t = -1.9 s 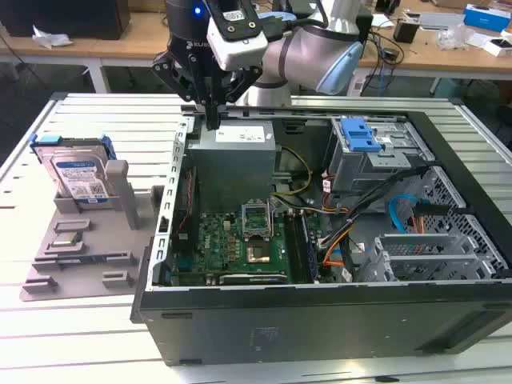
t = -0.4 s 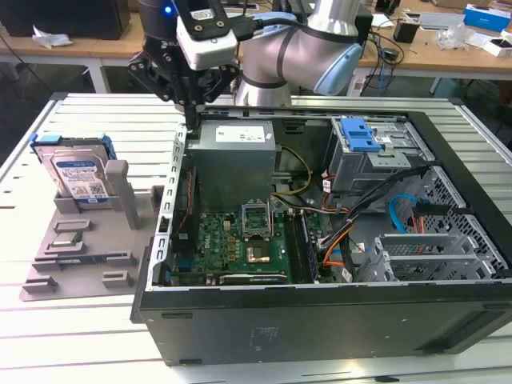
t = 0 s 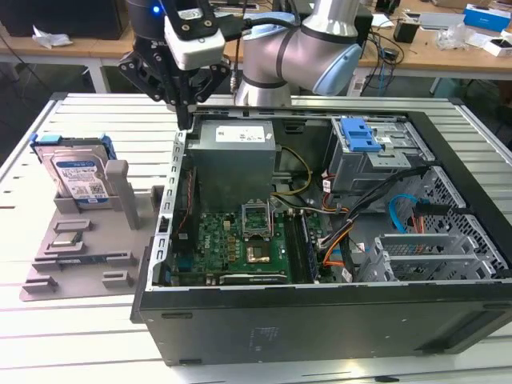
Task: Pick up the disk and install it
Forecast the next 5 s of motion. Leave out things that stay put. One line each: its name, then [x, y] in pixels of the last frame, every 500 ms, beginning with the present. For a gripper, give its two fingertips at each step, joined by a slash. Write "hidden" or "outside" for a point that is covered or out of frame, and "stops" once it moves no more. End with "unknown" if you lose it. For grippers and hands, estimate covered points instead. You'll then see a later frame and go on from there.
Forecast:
black two-finger gripper: [182, 129]/[188, 129] [170, 129]/[177, 129] [157, 130]/[163, 129] [150, 130]/[156, 129] [145, 130]/[151, 129] [139, 130]/[146, 129] [133, 130]/[140, 129] [128, 130]/[134, 129] [118, 130]/[124, 129] [107, 130]/[113, 129] [96, 130]/[103, 129]

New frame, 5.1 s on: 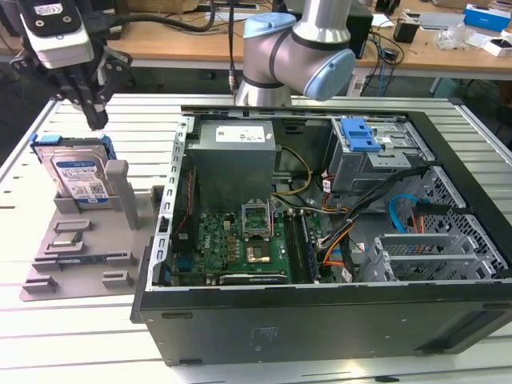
black two-finger gripper: [94, 130]/[101, 129] [87, 130]/[93, 129] [78, 130]/[85, 129] [68, 130]/[74, 129] [57, 130]/[63, 129] [46, 130]/[52, 129] [34, 130]/[40, 129] [21, 130]/[27, 129] stops

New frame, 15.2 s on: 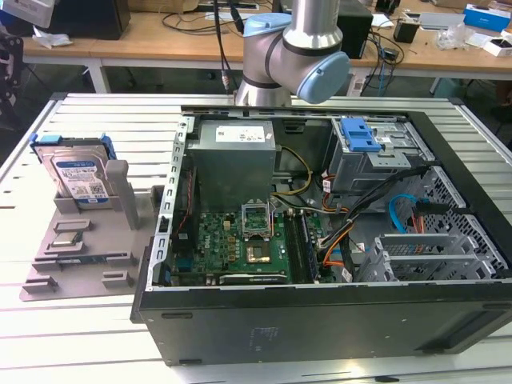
black two-finger gripper: [18, 130]/[22, 126] [16, 132]/[22, 124] [14, 133]/[22, 121] [12, 134]/[22, 119] [10, 133]/[23, 117] [10, 132]/[23, 114] [9, 130]/[23, 112] [10, 128]/[25, 110] [14, 126]/[28, 107] [18, 123]/[32, 105] [27, 129]/[40, 110]

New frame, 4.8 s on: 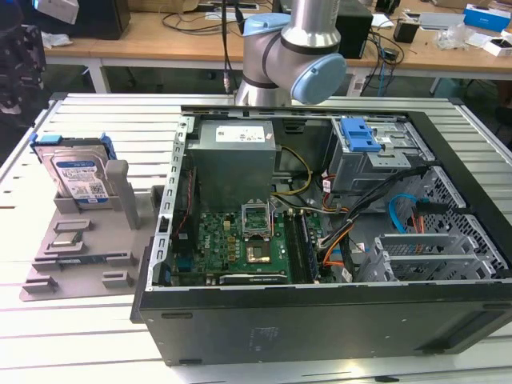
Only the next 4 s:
black two-finger gripper: [22, 126]/[36, 107] [33, 134]/[46, 115] [40, 140]/[51, 122] [46, 147]/[56, 128] [51, 153]/[61, 134] [56, 160]/[65, 141] [59, 165]/[69, 145] [63, 168]/[72, 149] [66, 172]/[75, 153]

